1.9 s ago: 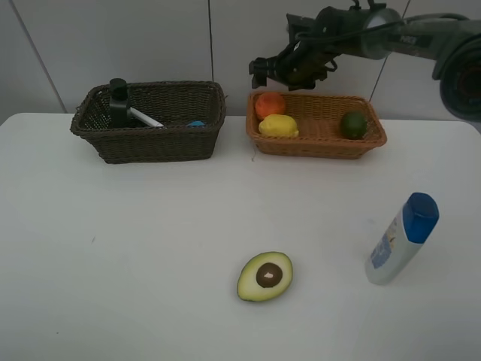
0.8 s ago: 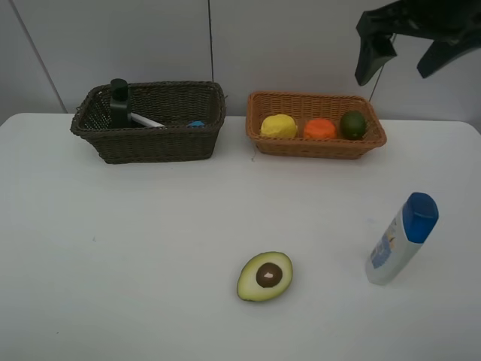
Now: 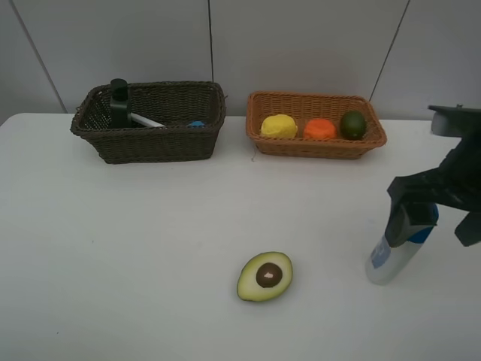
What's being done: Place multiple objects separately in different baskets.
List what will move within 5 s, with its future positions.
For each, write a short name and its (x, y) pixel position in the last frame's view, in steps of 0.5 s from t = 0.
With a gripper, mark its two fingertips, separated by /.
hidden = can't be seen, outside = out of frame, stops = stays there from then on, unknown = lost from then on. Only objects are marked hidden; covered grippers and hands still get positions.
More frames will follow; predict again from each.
white bottle with blue cap: (402, 238) (402, 238) (403, 237) (354, 146) (248, 36) (190, 79) (184, 120) stops
black bottle with green label: (119, 108) (119, 108) (119, 108) (119, 108) (119, 108) (121, 108) (129, 110) (144, 117) stops
black robot gripper: (392, 247)/(464, 245) (382, 247)/(443, 244) (391, 240)/(437, 236) (354, 140)/(391, 141) (253, 24)/(284, 32) (193, 55)/(220, 61) (197, 70)/(236, 74) (236, 79)/(284, 77) (264, 154)/(317, 154) (260, 192)/(314, 195) (256, 230)/(310, 237)

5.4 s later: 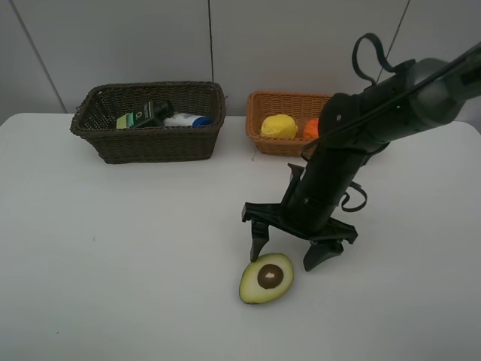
avocado half: (267, 278) (274, 286) (272, 285) (266, 284) (266, 284) (266, 284) (269, 285) (271, 287) (274, 289) (277, 282) (289, 215)
black robot gripper: (253, 261)/(307, 271) (254, 272)/(311, 283) (243, 272)/(301, 293) (236, 264)/(292, 290) (239, 263)/(295, 290) (242, 274)/(298, 299) (242, 275)/(298, 300) (245, 281)/(296, 303) (248, 287)/(295, 305) (252, 285)/(295, 299) (269, 219)/(304, 228)

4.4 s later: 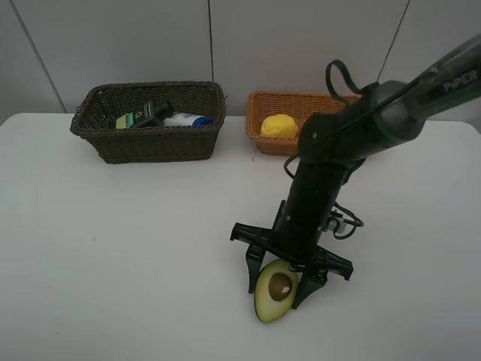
avocado half: (276, 290) (287, 223) (299, 155) (311, 88) (310, 101) (307, 103) stops
black robot gripper: (250, 293)/(294, 308) (267, 227)/(303, 237) (284, 161)/(312, 166) (301, 95)/(321, 95) (330, 78)/(361, 82) (368, 51)/(416, 59) outside outside outside outside outside

